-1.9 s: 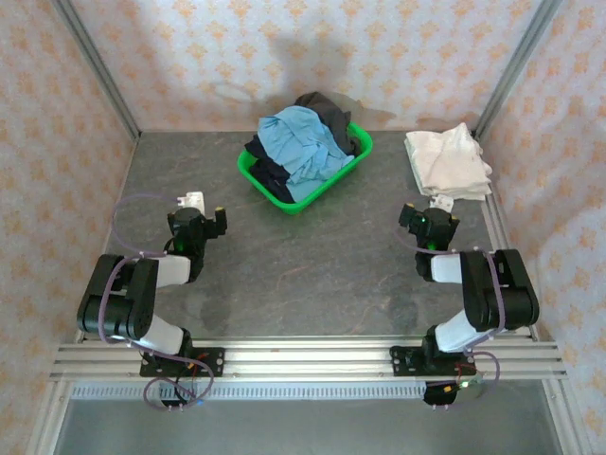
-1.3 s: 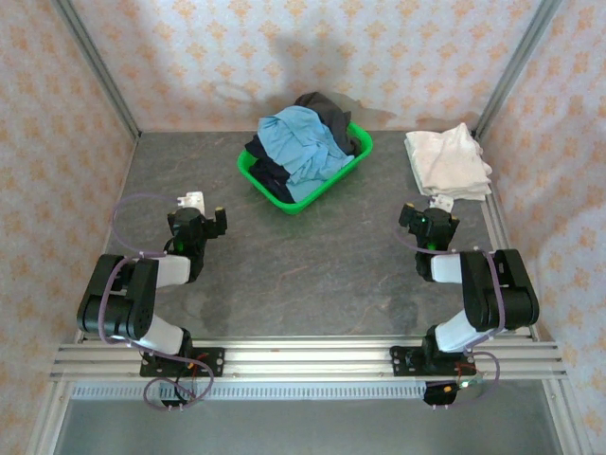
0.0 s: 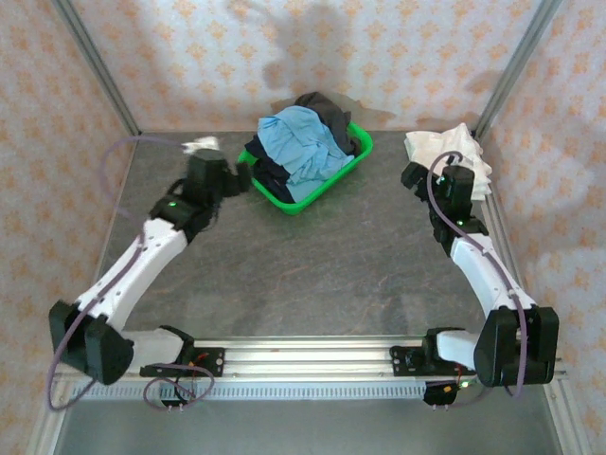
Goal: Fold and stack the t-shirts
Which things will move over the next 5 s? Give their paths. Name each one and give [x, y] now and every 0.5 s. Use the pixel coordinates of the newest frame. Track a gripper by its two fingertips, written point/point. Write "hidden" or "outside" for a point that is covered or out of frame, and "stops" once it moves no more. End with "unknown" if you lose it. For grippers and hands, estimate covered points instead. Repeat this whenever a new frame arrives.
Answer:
light blue printed t-shirt: [301, 149] [301, 149] [299, 150] [214, 159] [162, 158] [144, 157] [150, 161] [154, 164] [155, 161] [156, 132] [218, 121]
green plastic basket: [305, 161] [305, 161] [303, 162] [224, 171] [174, 166] [156, 165] stops
dark gray t-shirt: [326, 122] [326, 122] [324, 122] [236, 133] [179, 128] [159, 126] [158, 129] [159, 131] [159, 131] [159, 132] [160, 137]
navy t-shirt: [273, 169] [273, 169] [271, 170] [196, 189] [150, 184] [134, 181] [135, 181] [136, 181] [136, 181] [137, 178] [139, 177]
robot's left gripper: [202, 173]/[239, 166] [304, 180]/[331, 195] [309, 197]/[313, 200] [229, 189]/[233, 191] [193, 186]/[197, 188] [182, 183]/[190, 186] [147, 151]/[180, 145] [157, 166]/[174, 157] [161, 154]/[161, 154] [134, 80]/[134, 80] [184, 22]/[184, 22]
robot's right gripper: [413, 168]/[441, 184] [415, 201]/[443, 220] [415, 209]/[444, 227] [420, 208]/[449, 227] [423, 210]/[453, 229] [424, 208]/[452, 228] [418, 209]/[445, 228] [414, 213]/[440, 230] [414, 213]/[440, 230] [411, 213]/[436, 229] [402, 203]/[424, 217]

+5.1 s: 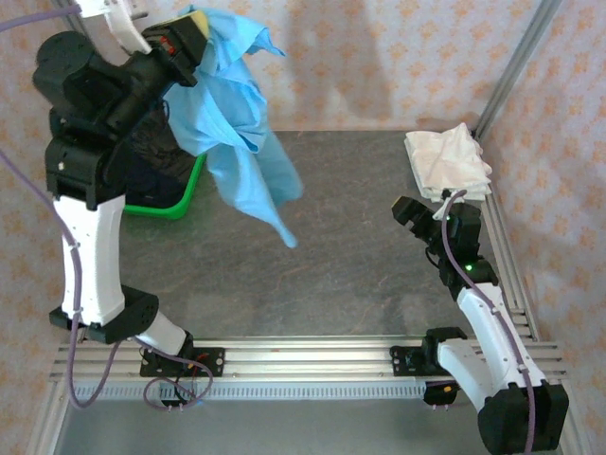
light blue printed t-shirt: [233, 120] [283, 189] [306, 218] [312, 219] [307, 204] [308, 208] [309, 208] [313, 212] [317, 216] [321, 220] [321, 220]
robot's left gripper: [197, 15]/[197, 15] [226, 150]/[258, 139] [242, 202]/[265, 198] [258, 211]/[258, 211] [216, 167]/[216, 167] [206, 223]/[228, 216] [232, 205]/[251, 202] [243, 210]/[243, 210] [219, 207]/[219, 207] [233, 212]/[251, 212] [236, 195]/[259, 200]
robot's right gripper: [399, 201]/[420, 215] [380, 216]/[403, 229] [334, 232]/[357, 234] [358, 232]/[362, 232] [398, 169]/[398, 169] [368, 213]/[389, 214] [368, 224]/[379, 225] [377, 219]/[377, 219] [389, 220]/[389, 220] [388, 232]/[399, 234] [383, 240]/[395, 242]

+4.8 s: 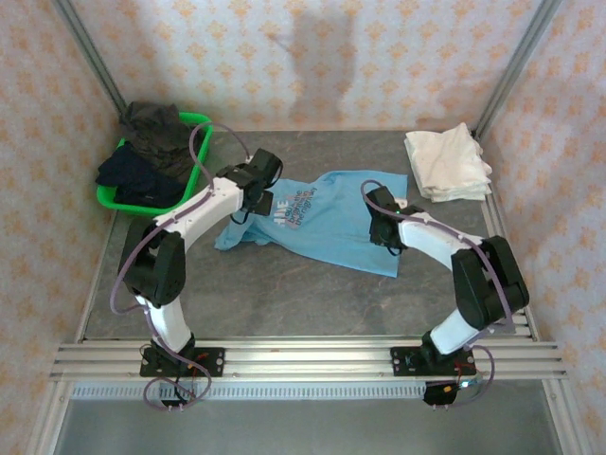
light blue printed t-shirt: [321, 220] [321, 220] [322, 219] [322, 219] [322, 219] [315, 216] [299, 207] [282, 199] [285, 166] [300, 117] [302, 166]
robot's left gripper: [238, 200]/[259, 204] [251, 195]/[272, 204] [241, 212]/[241, 212] [224, 216]/[238, 218] [257, 200]/[271, 210] [248, 199]/[260, 210] [245, 205]/[245, 205] [194, 151]/[194, 151] [180, 109]/[180, 109] [200, 46]/[200, 46] [189, 139]/[189, 139]
robot's right gripper: [382, 235]/[395, 237] [389, 242]/[400, 244] [397, 237]/[397, 237] [384, 242]/[384, 242] [385, 253]/[385, 253] [387, 254]/[387, 254] [389, 252]/[389, 252] [415, 189]/[415, 189] [425, 134]/[425, 134] [422, 51]/[422, 51] [424, 160]/[424, 160]

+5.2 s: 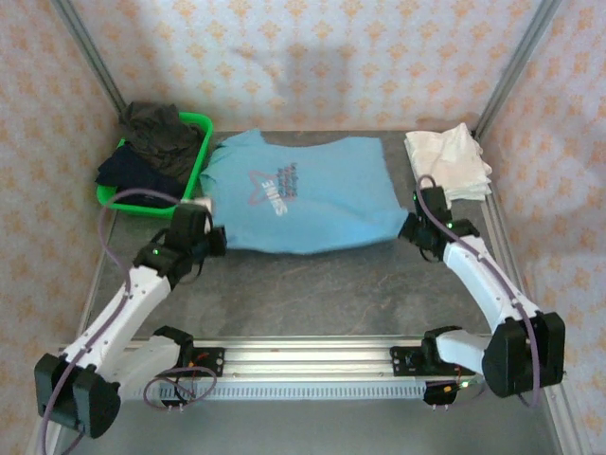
light blue printed t-shirt: [302, 195] [310, 205] [317, 215] [325, 226] [311, 226] [296, 226] stops
robot's left gripper: [218, 232]/[219, 232] [200, 243]/[221, 235] [255, 199]/[271, 195] [210, 229]/[224, 221] [262, 208]/[279, 205] [229, 222]/[244, 217] [217, 224]/[238, 217] [202, 265]/[222, 258] [207, 265]/[217, 260] [206, 257]/[209, 256] [210, 263]/[216, 261]
robot's right gripper: [416, 230]/[416, 230] [412, 236]/[426, 245] [377, 228]/[390, 234] [375, 225]/[391, 233] [378, 230]/[394, 238] [390, 223]/[414, 236] [372, 268]/[397, 279] [376, 294]/[397, 302] [380, 293]/[397, 300] [388, 294]/[393, 296] [389, 294]/[393, 295]

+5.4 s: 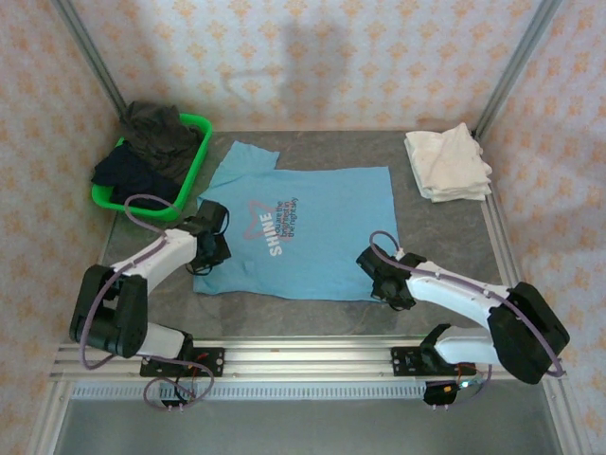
light blue printed t-shirt: [294, 227] [294, 226] [294, 222] [294, 218] [294, 215] [294, 214] [294, 213] [294, 212] [307, 212] stops
robot's left gripper: [214, 259]/[214, 259] [207, 255]/[207, 255] [205, 253]/[205, 253] [207, 234]/[207, 234] [214, 210]/[214, 210] [206, 209]/[206, 209] [209, 204]/[217, 203] [203, 229]/[225, 223] [191, 259]/[208, 251] [219, 226]/[237, 221] [250, 225]/[265, 223]
robot's right gripper: [391, 293]/[393, 294] [384, 293]/[396, 298] [385, 299]/[399, 304] [391, 292]/[391, 292] [389, 250]/[389, 250] [383, 242]/[383, 242] [383, 234]/[387, 235] [362, 239]/[375, 242] [384, 242]/[401, 247] [395, 246]/[413, 252] [398, 249]/[416, 256]

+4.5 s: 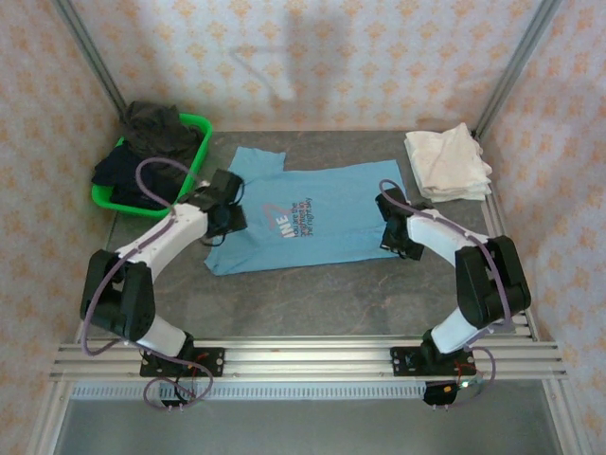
robot's left gripper: [217, 227]/[236, 222] [250, 225]/[265, 223] [260, 219]/[267, 218] [261, 220]/[261, 220] [273, 203]/[286, 205] [227, 216]/[257, 217] [201, 245]/[232, 241] [200, 262]/[215, 257] [198, 263]/[211, 257] [212, 244]/[234, 237] [247, 227]/[254, 225]
robot's right gripper: [394, 246]/[413, 252] [398, 249]/[416, 256] [397, 252]/[415, 258] [398, 252]/[415, 259] [398, 252]/[416, 259] [398, 246]/[415, 253] [406, 248]/[422, 254] [406, 246]/[419, 253] [398, 232]/[405, 235] [399, 233]/[412, 240] [398, 242]/[411, 250]

